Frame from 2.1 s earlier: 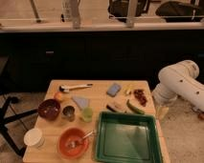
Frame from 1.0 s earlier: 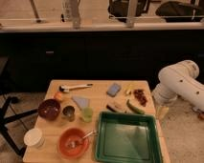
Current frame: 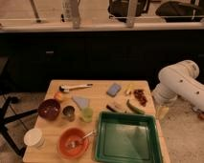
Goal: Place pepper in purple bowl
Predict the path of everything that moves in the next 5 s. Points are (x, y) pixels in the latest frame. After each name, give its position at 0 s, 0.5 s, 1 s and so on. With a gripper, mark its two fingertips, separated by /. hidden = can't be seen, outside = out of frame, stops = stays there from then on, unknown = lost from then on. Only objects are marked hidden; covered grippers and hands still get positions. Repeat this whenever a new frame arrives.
robot's right gripper: (158, 118)/(152, 95) (154, 112)/(155, 90) (144, 107)/(147, 87) (140, 104)/(145, 87) (138, 105)/(143, 89) (137, 103)/(141, 91) (136, 104)/(139, 92) (135, 107)/(139, 97) (136, 110)/(139, 100) (133, 112)/(137, 102) (132, 113)/(136, 104)

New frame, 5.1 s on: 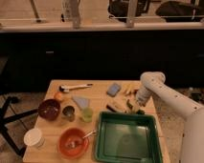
green pepper: (135, 108) (136, 108) (137, 105) (139, 102) (140, 95) (133, 87) (122, 82) (116, 82) (110, 83) (92, 87) (81, 91)
robot's right gripper: (132, 113)/(137, 104) (134, 112)/(136, 108) (136, 110)/(136, 109) (139, 103)/(139, 102) (141, 97)/(141, 96) (135, 88)/(135, 87) (126, 84)/(126, 82) (125, 83)/(125, 81) (115, 84)/(115, 82) (97, 86)/(96, 85) (85, 90)/(84, 89)

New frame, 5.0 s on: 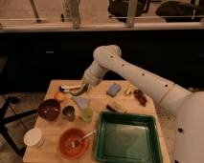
green pepper: (81, 91) (75, 95) (74, 95) (69, 96) (57, 99) (52, 102) (48, 105) (47, 106) (46, 107) (46, 108) (45, 109)
robot's right gripper: (85, 90)/(84, 89) (80, 92)/(78, 91) (80, 92)/(79, 91) (75, 92)/(73, 92) (61, 95)/(60, 94) (55, 99)/(53, 98) (50, 102)/(49, 101) (49, 104)/(48, 103) (49, 105)/(47, 105) (50, 107)/(45, 105) (55, 109)/(39, 103)

